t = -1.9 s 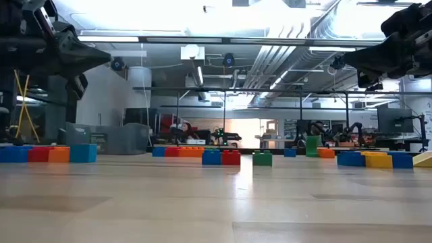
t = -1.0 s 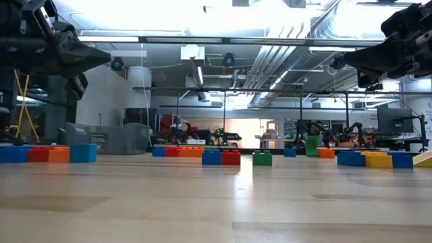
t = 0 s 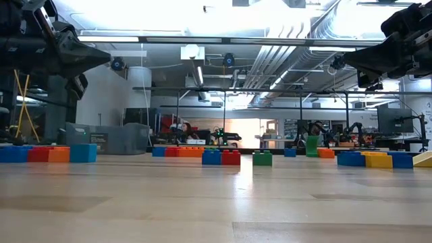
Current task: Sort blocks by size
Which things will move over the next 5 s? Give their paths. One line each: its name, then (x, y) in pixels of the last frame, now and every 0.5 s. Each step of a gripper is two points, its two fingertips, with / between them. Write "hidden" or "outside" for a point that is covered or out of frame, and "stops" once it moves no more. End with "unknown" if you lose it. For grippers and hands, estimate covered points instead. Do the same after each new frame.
robot's left gripper: (110, 59)/(110, 59) (110, 59)/(110, 59) (110, 59)/(110, 59) (110, 59)/(110, 59) (110, 59)/(110, 59) (110, 59)/(110, 59) (110, 59)/(110, 59) (111, 60)/(111, 60) (130, 48)/(131, 42) (107, 101)/(104, 94) (103, 133)/(89, 137)

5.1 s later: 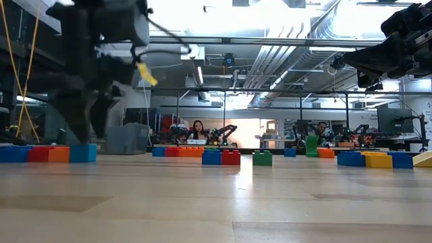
teal block: (83, 153) (85, 153) (86, 153) (103, 130) (121, 104) hidden hidden hidden hidden hidden hidden
robot's left gripper: (100, 140)/(86, 144) (102, 152)/(89, 157) (93, 159)/(78, 163) (100, 147)/(94, 148) (132, 97)/(133, 98) (119, 105)/(125, 105) (129, 84)/(124, 75) (93, 121)/(77, 119) (109, 119)/(99, 117) (199, 107)/(200, 108) (206, 126)/(205, 128)

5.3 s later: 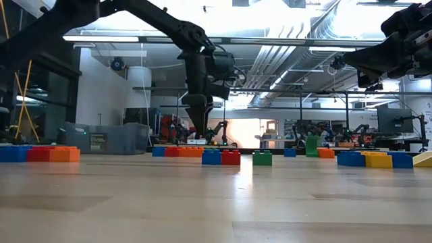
long orange block: (191, 152) (191, 152) (191, 152) (191, 152) (190, 152) (196, 100) (205, 53) (271, 46) hidden hidden hidden
robot's left gripper: (203, 133)/(200, 134) (199, 137)/(194, 137) (198, 144)/(193, 145) (195, 153)/(191, 155) (194, 153)/(193, 154) (200, 99)/(201, 99) (200, 56)/(200, 51) (279, 46)/(281, 37) outside outside outside

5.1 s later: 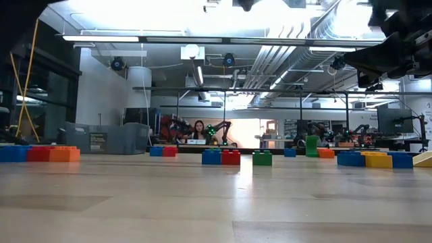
long blue block: (398, 160) (398, 160) (398, 160) (398, 160) (398, 160) (398, 160) (393, 160) (373, 160) (358, 159) (364, 159) (370, 159)
yellow block: (377, 160) (377, 160) (377, 160) (377, 160) (377, 160) (377, 160) (373, 160) (352, 160) (336, 159) stops
blue block: (352, 159) (352, 159) (352, 159) (352, 159) (352, 159) (352, 159) (348, 159) (329, 158) (314, 158) stops
robot's left gripper: outside outside (194, 22)/outside outside (131, 4)/outside (128, 16)/outside stops
robot's right gripper: (343, 60)/(343, 60) (343, 60)/(343, 60) (340, 61)/(340, 61) (343, 18)/(343, 18) outside (367, 92)/(375, 93) (382, 149)/(400, 149) (392, 153)/(392, 153) (359, 147)/(359, 147) (350, 150)/(350, 150) (372, 147)/(372, 147)

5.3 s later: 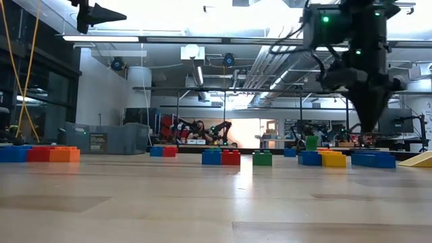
long blue block: (373, 159) (373, 159) (373, 159) (365, 150) (322, 100) (279, 51) (242, 13) (229, 18) (216, 23) (185, 46) (127, 95)
robot's left gripper: (128, 19)/outside (127, 22)/outside (127, 22)/outside (127, 23)/outside (151, 16)/outside (214, 8)/(206, 18) outside/(226, 11) outside outside (169, 64)/(167, 65) (120, 97)/(122, 98)
robot's right gripper: (369, 133)/(369, 133) (356, 144)/(379, 142) (365, 165)/(395, 166) (372, 168)/(393, 169) (347, 120)/(358, 123) (265, 5)/(266, 23) outside/(250, 19) outside/(242, 11) outside/(238, 2) outside/(252, 15) (275, 12)/(281, 28)

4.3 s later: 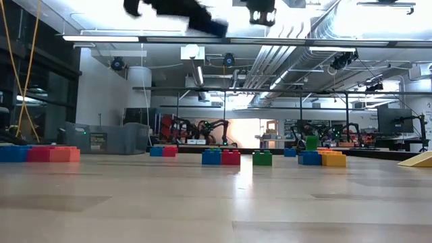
long blue block: (208, 26) (150, 75) (112, 108) (111, 109) (111, 109) (129, 96) (151, 79) (173, 62) hidden hidden hidden
robot's left gripper: (209, 19)/(207, 20) (128, 93)/(129, 94) (112, 103)/(116, 104) (113, 103)/(116, 104) (113, 103)/(116, 104) (113, 103)/(116, 104) (113, 103)/(117, 104) (176, 60)/(177, 55) outside outside outside
robot's right gripper: outside/(245, 0) (265, 8)/(269, 27) (295, 11)/(303, 23) (315, 1)/(325, 12) (319, 1)/(330, 12) (319, 1)/(330, 12) (319, 1)/(330, 12) (319, 2)/(330, 12) outside/(326, 10) outside/(327, 8) outside/(322, 7)

